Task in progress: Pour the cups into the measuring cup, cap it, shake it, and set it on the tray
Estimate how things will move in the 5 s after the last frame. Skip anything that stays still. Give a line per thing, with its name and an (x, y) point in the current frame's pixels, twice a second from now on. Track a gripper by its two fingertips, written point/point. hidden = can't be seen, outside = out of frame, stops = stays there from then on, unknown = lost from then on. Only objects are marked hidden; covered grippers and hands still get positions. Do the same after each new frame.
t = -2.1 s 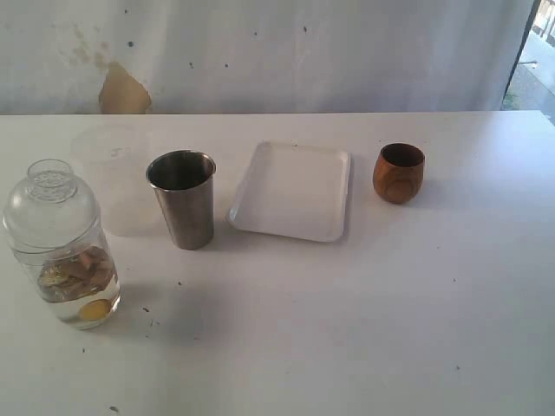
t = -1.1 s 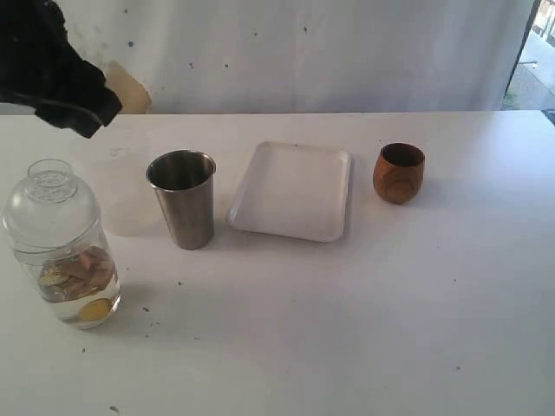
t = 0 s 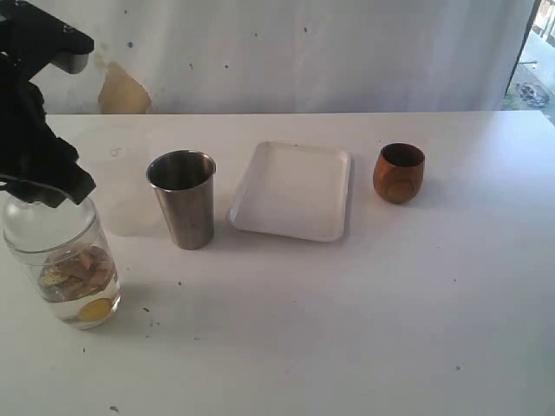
clear plastic shaker: (63, 244) (64, 244) (65, 242) (67, 241) (68, 241) (70, 241) (72, 239) stops
robot's left gripper: (17, 165)/(64, 196) (27, 160)/(28, 160) (51, 180)/(52, 180) (40, 163)/(40, 163) (49, 180)/(49, 180) (55, 184)/(55, 184) (61, 179)/(61, 179) (46, 152)/(46, 152) (48, 170)/(49, 170) outside/(2, 64) outside/(62, 166)

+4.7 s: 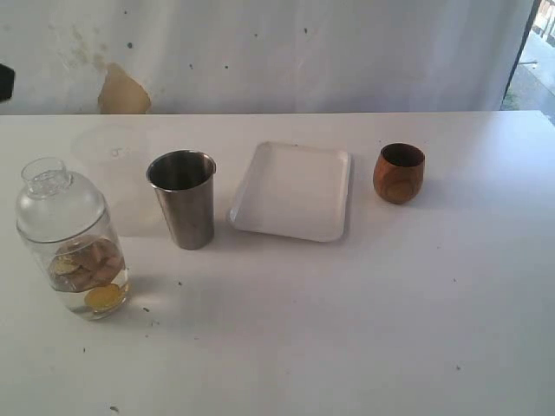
clear plastic shaker: (73, 237) (73, 237) (73, 237) (73, 237) (73, 237) (74, 236) (74, 236) (75, 236) (79, 235) (88, 228) (69, 164)
robot's left gripper: outside/(11, 88) (12, 168)/(102, 209) outside/(56, 276) outside/(37, 276) (1, 269)/(81, 296) (34, 251)/(107, 278) (64, 229)/(131, 258) (69, 231)/(134, 257) (75, 229)/(130, 252) (84, 232)/(137, 248) (33, 159)/(99, 177)

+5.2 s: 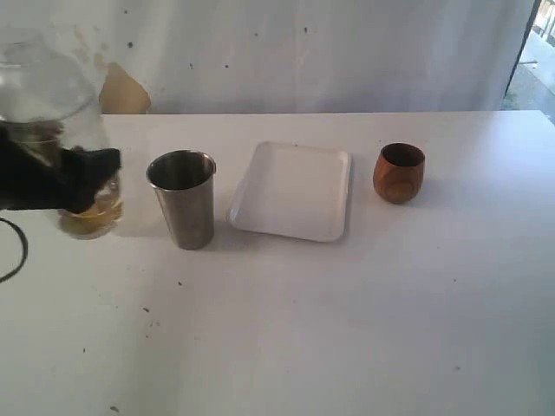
clear plastic shaker: (58, 133) (62, 106) (54, 105) (43, 110) (32, 116) (17, 100) (0, 100) (0, 102) hidden hidden (3, 109)
robot's left gripper: (49, 135)/(115, 154) (60, 107)/(128, 124) (52, 120)/(123, 145) (38, 122)/(110, 146) outside/(68, 85) outside/(67, 115) outside/(50, 99) outside/(48, 105) outside/(20, 99) outside/(4, 133) outside/(27, 126)

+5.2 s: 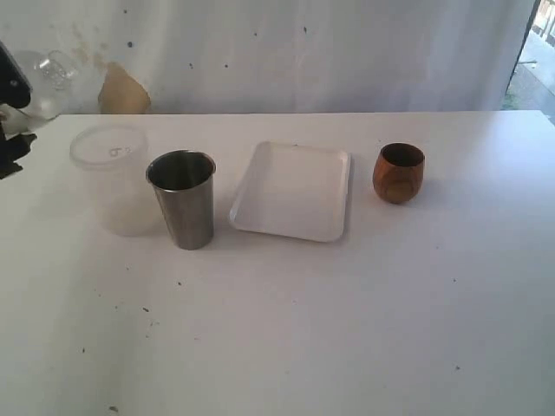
clear plastic shaker: (4, 104) (7, 107) (9, 107) (8, 87) (6, 75) (6, 71) (7, 67) (9, 63) (18, 55) (22, 46) (23, 42)
robot's left gripper: outside/(31, 133) (12, 70)/(26, 134) (19, 65)/(21, 128) (10, 38)/(10, 101) (11, 27)/(3, 89) (11, 23)/(2, 84) (14, 22)/outside (14, 16)/outside (30, 19)/(14, 75) (31, 8)/(15, 63) (30, 1)/(14, 57)

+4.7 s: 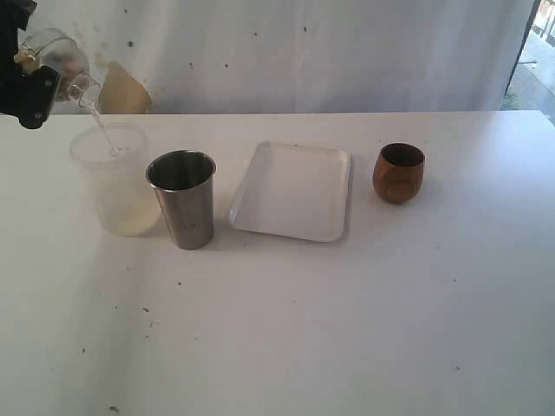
clear plastic shaker: (23, 42) (23, 42) (28, 42) (34, 43) (40, 43) (54, 37) (78, 44) (87, 36) (97, 30) (100, 30) (100, 34)
robot's left gripper: (30, 1)/(14, 57) (30, 1)/(14, 57) (30, 1)/(14, 57) (33, 2)/(16, 57) (57, 8)/(30, 55) outside/(41, 34) (105, 20)/(64, 39) (120, 7)/(77, 13) (133, 5)/(91, 3) (134, 2)/(93, 1) (136, 14)/(93, 10)

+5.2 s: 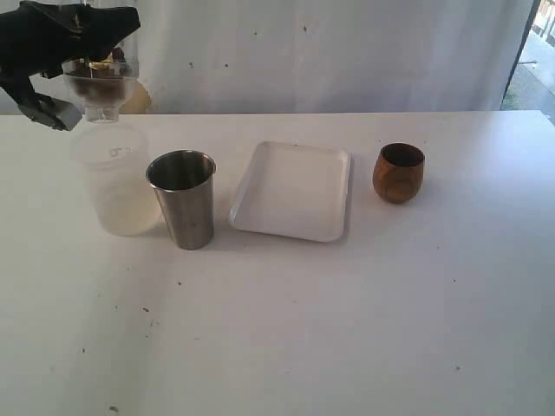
clear plastic shaker: (100, 36) (100, 36) (100, 36) (98, 32) (97, 30) hidden hidden hidden (92, 0) (223, 30) (296, 75)
robot's left gripper: (136, 14)/(93, 10) (136, 14)/(93, 10) (136, 14)/(93, 10) (136, 14)/(93, 10) outside outside outside outside outside outside/(284, 2) (308, 128)/(347, 152)

